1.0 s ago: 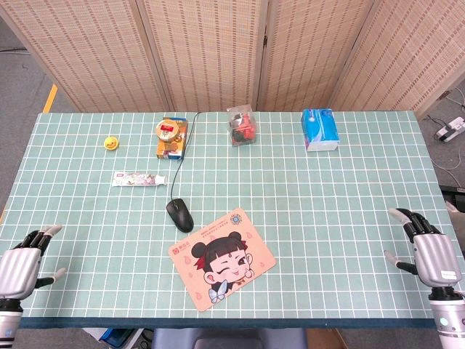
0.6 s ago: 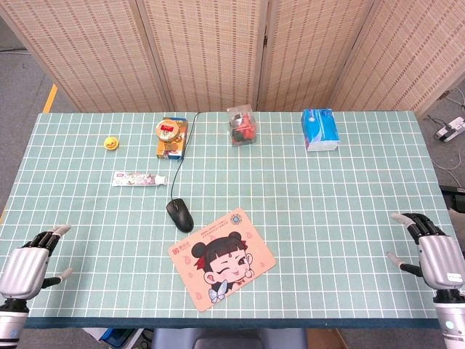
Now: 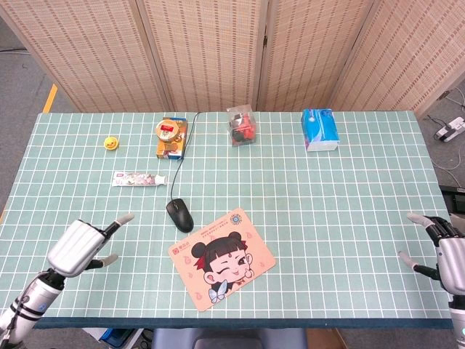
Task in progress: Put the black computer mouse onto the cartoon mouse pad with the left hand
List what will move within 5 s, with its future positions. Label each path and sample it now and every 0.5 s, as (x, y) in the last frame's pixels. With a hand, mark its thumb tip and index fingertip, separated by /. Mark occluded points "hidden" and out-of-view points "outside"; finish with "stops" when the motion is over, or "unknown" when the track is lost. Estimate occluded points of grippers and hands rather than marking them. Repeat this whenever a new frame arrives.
left robot hand: (118, 256)/(134, 215) (155, 253)/(185, 225) (178, 246)/(204, 227) (180, 230)/(198, 212) (179, 228)/(198, 209) (179, 229)/(200, 212) (180, 230)/(198, 218) (180, 230)/(197, 220) (181, 230)/(198, 220) (182, 230)/(198, 221) (185, 232)/(201, 223)
right robot hand: (399, 252)/(407, 214) (405, 251)/(414, 213) (410, 250)/(420, 212) (412, 249)/(422, 212) (412, 249)/(422, 212) (414, 249)/(425, 212) (416, 249)/(427, 212) stops

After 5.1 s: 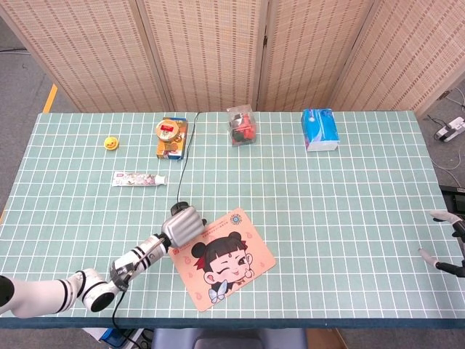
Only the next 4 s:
black computer mouse: (185, 219) (187, 233) (195, 245) (209, 251) (217, 256) stops
left robot hand: (185, 233)/(201, 223) (187, 246)/(203, 237) (198, 259)/(214, 248) (213, 265)/(230, 253) (220, 270)/(237, 257) (220, 271)/(240, 256) (213, 269)/(234, 247) (185, 261)/(202, 233) (122, 254)/(137, 220)
right robot hand: (419, 249)/(429, 212) (418, 251)/(429, 212) (423, 252)/(436, 213) (429, 252)/(444, 214) (430, 252)/(445, 214) (428, 253)/(442, 214) (424, 254)/(437, 215) (415, 255)/(425, 216) (406, 255)/(414, 217)

